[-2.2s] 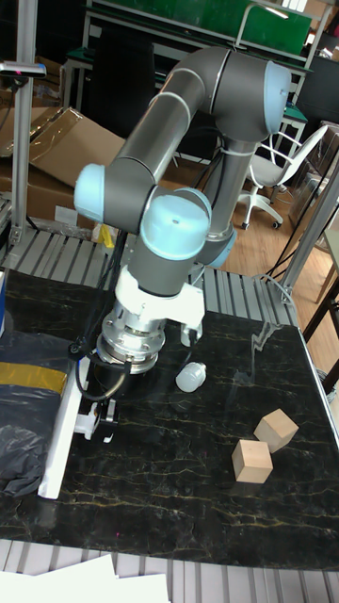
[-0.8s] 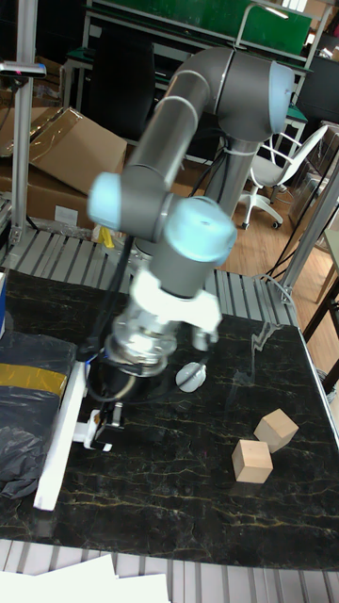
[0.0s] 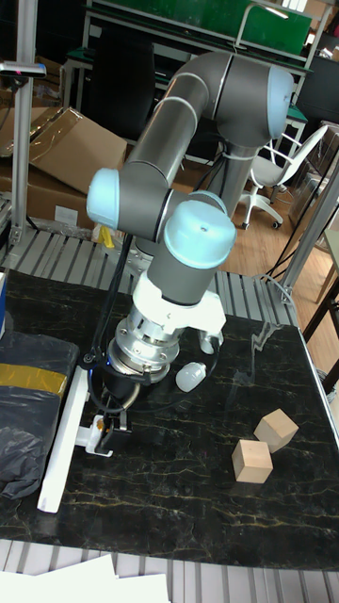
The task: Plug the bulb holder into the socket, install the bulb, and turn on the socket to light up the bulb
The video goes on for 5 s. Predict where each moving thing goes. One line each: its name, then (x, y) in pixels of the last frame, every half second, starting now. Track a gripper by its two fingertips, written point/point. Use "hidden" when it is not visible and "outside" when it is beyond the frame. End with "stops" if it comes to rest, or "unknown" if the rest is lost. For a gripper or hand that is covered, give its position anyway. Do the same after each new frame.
black robot gripper: (102, 452)/(108, 423) (111, 448)/(117, 422) (123, 444)/(128, 422) (129, 441)/(133, 423) (125, 441)/(128, 427) (122, 441)/(124, 432) (119, 442)/(121, 435) (118, 442)/(119, 435) (116, 443)/(118, 436) stops

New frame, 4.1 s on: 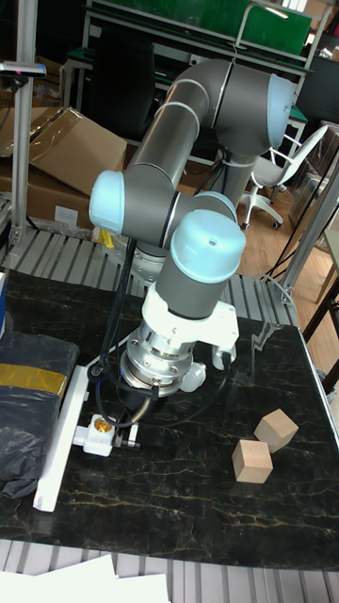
black robot gripper: (116, 443)/(118, 436) (115, 443)/(117, 436) (115, 442)/(116, 435) (116, 441)/(117, 434) (123, 438)/(124, 431) (130, 435)/(131, 428) (143, 428)/(144, 420) (182, 407)/(182, 396) (188, 401)/(184, 382) (193, 396)/(185, 369) (198, 396)/(187, 366)

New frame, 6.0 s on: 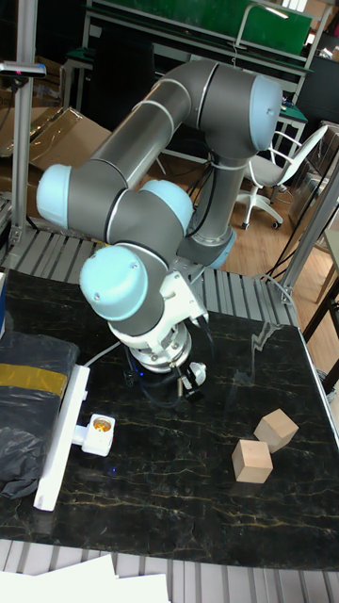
white light bulb: (191, 377) (191, 377) (191, 377) (191, 377) (191, 377) (192, 376) (193, 376) (194, 375) (194, 373) (186, 370) (173, 368)
black robot gripper: (201, 397)/(188, 367) (201, 396)/(188, 366) (202, 394)/(189, 364) (203, 393)/(189, 363) (202, 392)/(188, 362) (201, 390)/(188, 362) (200, 389)/(189, 363) (199, 388)/(189, 364) (198, 385)/(189, 362) (188, 382)/(181, 359) (174, 378)/(169, 356)

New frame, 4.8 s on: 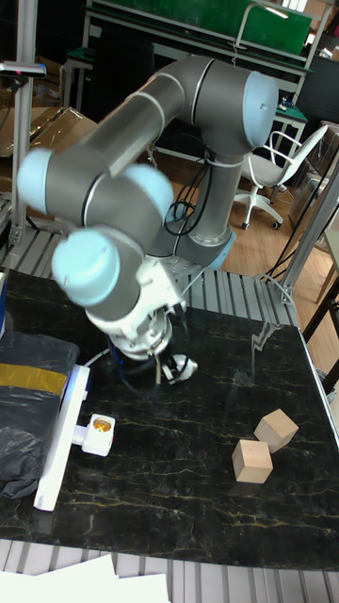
white light bulb: (180, 368) (163, 367) (146, 365) (137, 364) (134, 363) (130, 365) (123, 378) (117, 391) (112, 397) (109, 400) (108, 403)
black robot gripper: (181, 379)/(175, 357) (163, 377)/(160, 354) (145, 375)/(145, 351) (134, 372)/(138, 348) (129, 370)/(135, 346) (124, 370)/(132, 347) (116, 383)/(125, 359) (108, 395)/(119, 372) (106, 402)/(114, 378) (106, 406)/(112, 381) (107, 409)/(110, 384)

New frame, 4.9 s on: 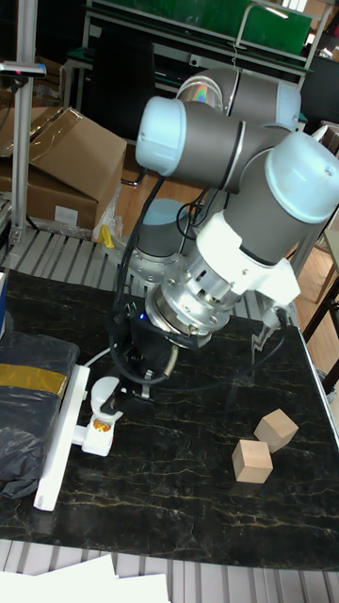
white light bulb: (107, 402) (110, 404) (113, 406) (112, 406) (111, 405) (110, 404) (114, 409) (114, 404) (113, 399) stops
black robot gripper: (107, 409)/(110, 384) (109, 409)/(113, 385) (111, 410)/(117, 387) (110, 409)/(116, 386) (109, 408)/(115, 385) (109, 407)/(114, 385) (112, 412)/(117, 389) (113, 407)/(117, 385) (112, 402)/(117, 380) stops

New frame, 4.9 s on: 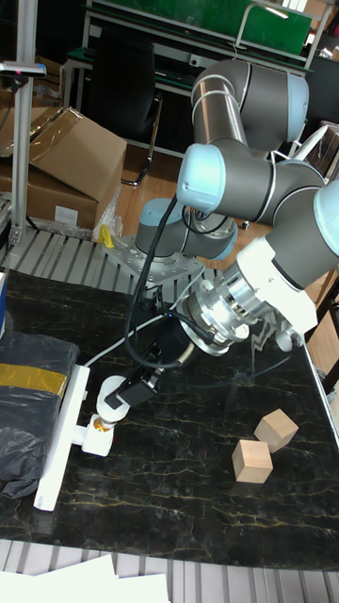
white light bulb: (113, 401) (110, 401) (109, 401) (108, 403) (108, 405) (108, 406) stops
black robot gripper: (111, 403)/(117, 382) (108, 402)/(115, 381) (106, 403)/(113, 381) (105, 404)/(113, 383) (105, 406)/(112, 385) (104, 406)/(113, 385) stops

